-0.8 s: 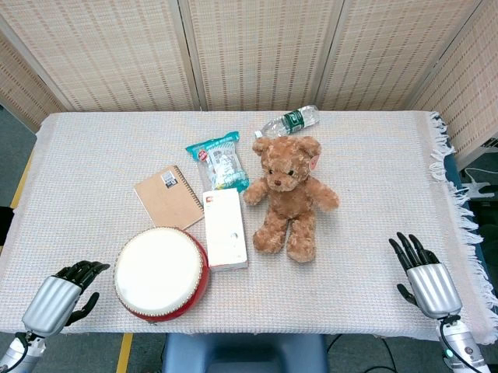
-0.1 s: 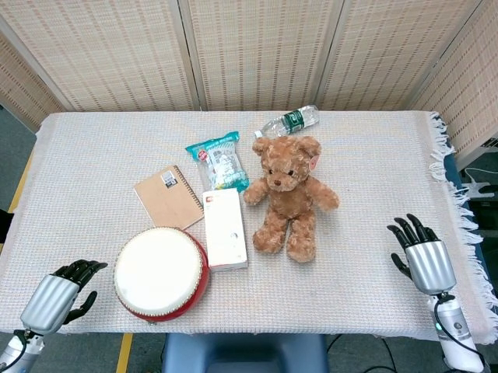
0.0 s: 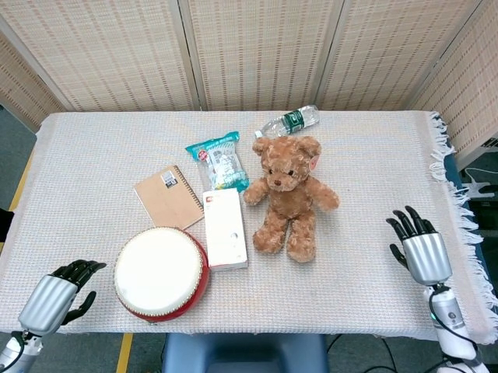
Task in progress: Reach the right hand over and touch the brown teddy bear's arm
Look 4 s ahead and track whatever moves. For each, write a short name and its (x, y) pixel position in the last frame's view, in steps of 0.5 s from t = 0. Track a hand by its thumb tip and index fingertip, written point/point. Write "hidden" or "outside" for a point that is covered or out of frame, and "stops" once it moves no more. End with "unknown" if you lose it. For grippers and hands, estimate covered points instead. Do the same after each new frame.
right robot hand: (391, 245)/(387, 220) (354, 214)/(349, 190) (333, 211)/(328, 189) (332, 210)/(328, 188) (335, 209)/(331, 188) (338, 206)/(335, 186) (339, 207)/(337, 188) (348, 207)/(349, 193) (375, 247)/(373, 218)

